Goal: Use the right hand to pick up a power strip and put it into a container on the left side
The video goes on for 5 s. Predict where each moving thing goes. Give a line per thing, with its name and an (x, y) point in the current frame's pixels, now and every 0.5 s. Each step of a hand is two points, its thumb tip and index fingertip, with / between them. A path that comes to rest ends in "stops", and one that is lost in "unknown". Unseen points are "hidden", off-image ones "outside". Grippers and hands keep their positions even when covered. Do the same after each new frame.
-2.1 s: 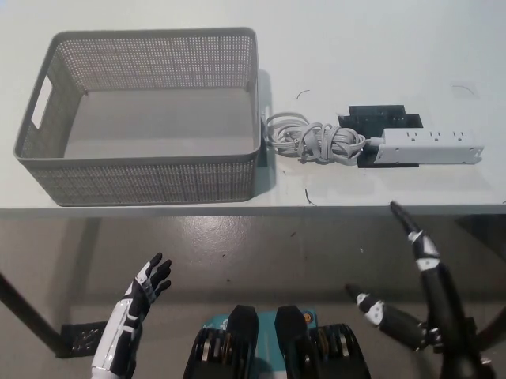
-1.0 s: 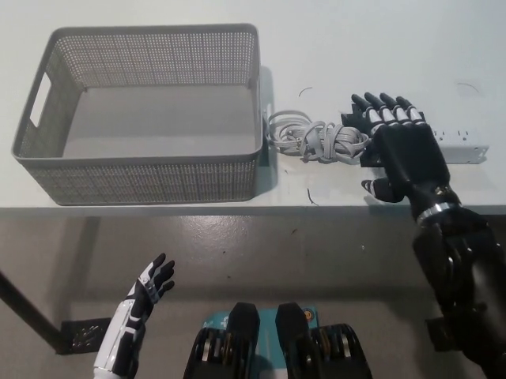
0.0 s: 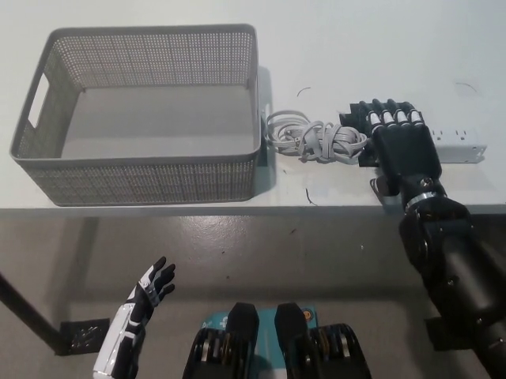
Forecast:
white power strip with bundled cord: (379, 144) (379, 144) (378, 144) (376, 144) (378, 143) (392, 99) (391, 25) (329, 9) (187, 24) (144, 41) (164, 67)
right robot hand: (372, 182)/(359, 105) (375, 167)/(363, 92) (371, 158)/(359, 84) (364, 150)/(348, 91) (368, 140)/(350, 89) (381, 86)/(371, 57) (413, 25)/(402, 0) outside outside outside (160, 32)/(130, 0)

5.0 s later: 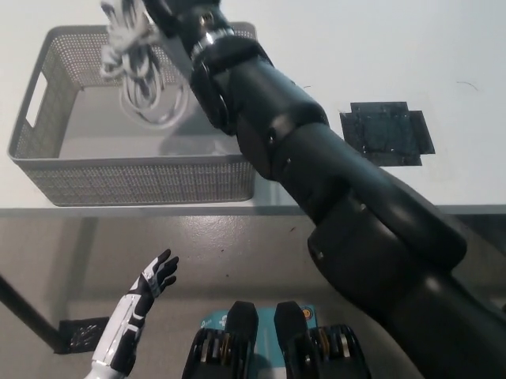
white power strip with bundled cord: (164, 67) (189, 114) (192, 124) (211, 126) (202, 126) (174, 123) (156, 118) stops
left robot hand: (158, 295)/(168, 251) (158, 297)/(169, 253) (159, 300)/(170, 256) (160, 303)/(172, 260) (160, 304)/(173, 262) (161, 305)/(175, 263) (161, 306)/(176, 264) (162, 307)/(177, 265) (162, 307)/(177, 266) (162, 309)/(178, 268) (164, 313)/(180, 273)
right robot hand: (160, 32)/(130, 0) (179, 95)/(156, 29) (185, 112)/(178, 58) (218, 112)/(212, 53) (261, 86)/(246, 49) (292, 81)/(276, 40) (317, 117)/(303, 50) (346, 191)/(342, 123) (378, 164)/(390, 84) (403, 128)/(432, 23) (334, 187)/(393, 66)

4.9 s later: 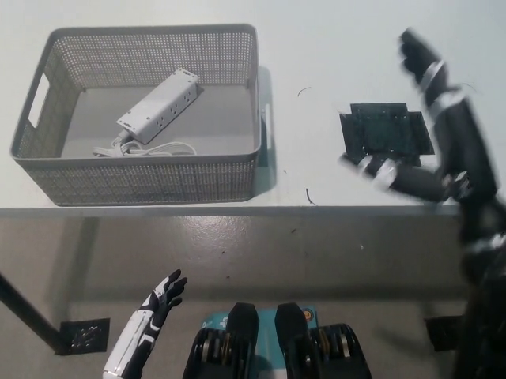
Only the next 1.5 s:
right robot hand: (342, 158)/(406, 32) (310, 268)/(354, 160) (314, 333)/(344, 243) (311, 347)/(331, 261)

